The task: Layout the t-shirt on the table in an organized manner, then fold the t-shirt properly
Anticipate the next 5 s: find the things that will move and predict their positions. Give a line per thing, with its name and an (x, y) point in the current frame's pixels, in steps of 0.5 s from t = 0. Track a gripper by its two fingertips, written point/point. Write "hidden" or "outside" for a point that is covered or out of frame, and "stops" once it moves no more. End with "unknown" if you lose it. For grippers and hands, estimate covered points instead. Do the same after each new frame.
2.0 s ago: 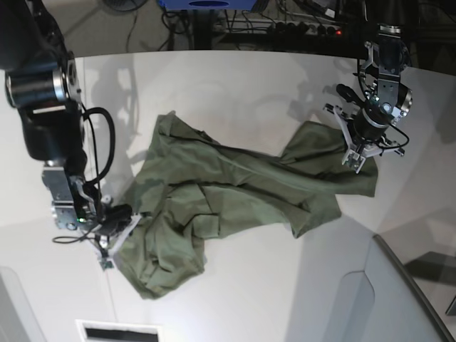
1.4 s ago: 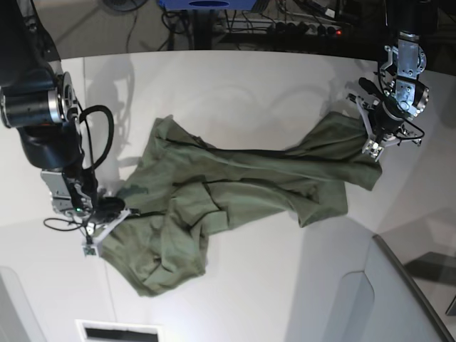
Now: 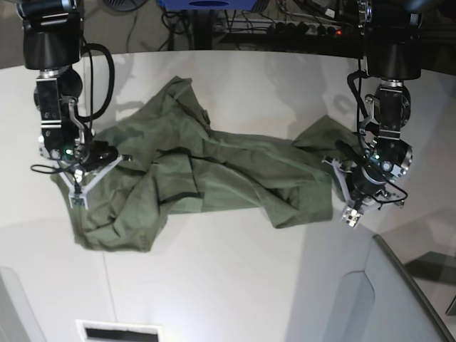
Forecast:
olive green t-shirt: (199, 171) (199, 171) (199, 171) (199, 171) (202, 170) (198, 186) (203, 182) (224, 166) (232, 158) (224, 156) (204, 154)
robot's left gripper: (351, 201)/(351, 201) (374, 190)/(347, 186) (355, 176)/(332, 186) (343, 171)/(323, 184) (346, 186)/(345, 187) (329, 284)/(328, 284) (326, 195)/(325, 194) (376, 124)/(375, 124) (384, 97)/(366, 96) (406, 142)/(373, 147) (340, 152)/(339, 152)
robot's right gripper: (105, 170)/(103, 170) (109, 168)/(107, 168) (116, 166)/(114, 166) (116, 163)/(114, 163) (116, 163)/(114, 164) (117, 166)/(114, 166) (111, 165)/(109, 165) (108, 176)/(106, 176) (105, 175)/(103, 175) (97, 171)/(95, 171) (88, 170)/(85, 170)

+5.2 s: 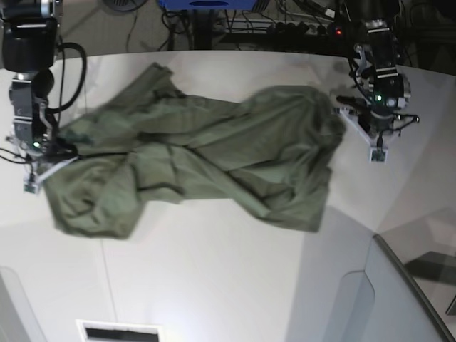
olive green t-shirt: (196, 153) (180, 148) (177, 148) (177, 148) (177, 148) (177, 149) (176, 155) (163, 168) stops
robot's left gripper: (368, 133)/(368, 133) (375, 150)/(375, 150) (401, 130)/(401, 130) (408, 128)/(407, 128) (407, 129)/(407, 129) (406, 124)/(406, 124) (408, 124)/(408, 124) (406, 125)/(405, 125) (379, 131)/(379, 131) stops
robot's right gripper: (57, 163)/(55, 163) (70, 163)/(67, 162) (139, 162)/(119, 160) (138, 154)/(118, 150) (136, 152)/(116, 148) (136, 181)/(135, 181) (97, 250)/(96, 249) (77, 275)/(60, 267) (30, 189)/(8, 166) (34, 156)/(16, 134) (32, 140)/(21, 127)

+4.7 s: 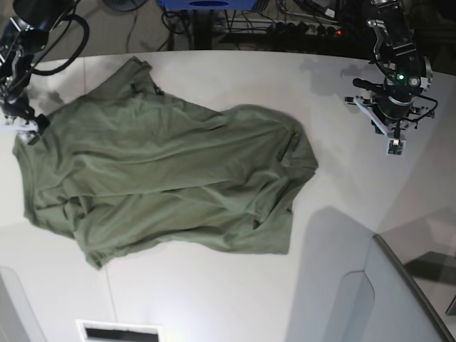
olive green t-shirt: (161, 168) (161, 168) (161, 168) (161, 168) (161, 168) (161, 168) (161, 168) (161, 169) (163, 180) stops
robot's left gripper: (381, 131)/(380, 131) (381, 131)/(381, 131) (379, 127)/(378, 127) (381, 128)/(380, 128) (385, 130)/(385, 130) (415, 136)/(415, 136) (414, 133)/(414, 133) (414, 133)/(414, 133) (416, 136)/(416, 136) (415, 136)/(415, 136) (420, 142)/(420, 142)
robot's right gripper: (35, 147)/(18, 127) (32, 139)/(21, 126) (32, 133)/(21, 120) (44, 146)/(33, 133) (30, 146)/(17, 133) (117, 116)/(98, 104) (123, 94)/(104, 81) (138, 76)/(137, 75) (116, 165)/(115, 164) (129, 206)/(100, 195) (132, 134)/(102, 146)

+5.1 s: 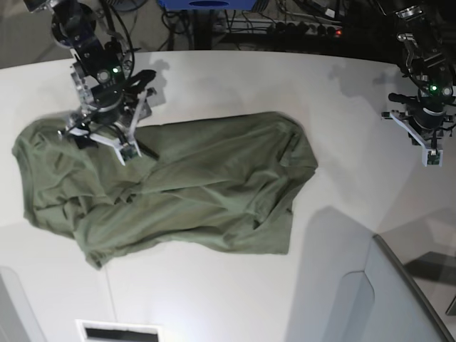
olive green t-shirt: (163, 183) (163, 183) (163, 183) (160, 178) (154, 168) (153, 160) stops
robot's left gripper: (417, 142)/(417, 142) (425, 134)/(424, 134) (425, 137)/(425, 137) (428, 140)/(428, 140) (429, 146)/(429, 146) (416, 149)/(415, 149) (358, 135)/(354, 133) (313, 154)/(284, 147) (278, 155)/(257, 153) (304, 171)/(303, 171) (305, 166)/(297, 167)
robot's right gripper: (136, 131)/(107, 145) (147, 139)/(120, 154) (135, 145)/(135, 145) (89, 98)/(88, 98) (56, 64)/(56, 64) (54, 107)/(25, 105) (69, 139)/(69, 139) (74, 132)/(74, 132) (74, 132)/(74, 132) (68, 134)/(68, 134) (70, 136)/(70, 136)

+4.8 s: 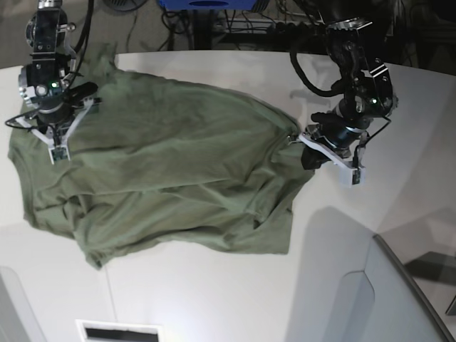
olive green t-shirt: (152, 158) (152, 158) (152, 158) (152, 158) (152, 158) (152, 158) (152, 158) (153, 158) (159, 152) stops
robot's left gripper: (306, 167)/(306, 167) (296, 158)/(271, 159) (299, 156)/(275, 161) (284, 161)/(283, 161) (319, 163)/(319, 163) (377, 116)/(376, 116) (435, 73)/(435, 73) (439, 72)/(438, 73) (421, 113)/(420, 113) (277, 192)/(276, 192) (274, 185)/(273, 185)
robot's right gripper: (70, 136)/(70, 136) (70, 136)/(70, 136) (70, 135)/(70, 135) (70, 135)/(70, 135) (69, 135)/(69, 135) (162, 133)/(162, 133) (253, 143)/(253, 143) (277, 125)/(277, 125) (284, 101)/(284, 101) (278, 100)/(278, 101) (286, 114)/(286, 114)

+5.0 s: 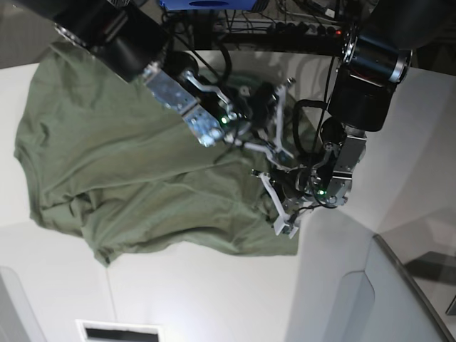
olive green t-shirt: (161, 153) (161, 153) (161, 153) (161, 153) (161, 153) (162, 153) (162, 153) (162, 152) (162, 152) (174, 151) (192, 146)
robot's left gripper: (274, 185)/(273, 185) (274, 184)/(273, 184) (274, 184)/(274, 184) (275, 186)/(274, 186) (274, 186)/(274, 186) (276, 188)/(275, 188) (316, 139)/(301, 137) (321, 103)/(295, 104) (310, 106)/(299, 107) (336, 117)/(335, 117) (348, 78)/(347, 79)
robot's right gripper: (286, 114)/(286, 114) (277, 151)/(277, 151) (292, 137)/(292, 138) (292, 119)/(291, 119) (293, 84)/(292, 84) (294, 102)/(294, 103) (216, 105)/(216, 105) (203, 97)/(203, 97) (203, 95)/(203, 95) (191, 96)/(190, 96) (186, 124)/(186, 124)

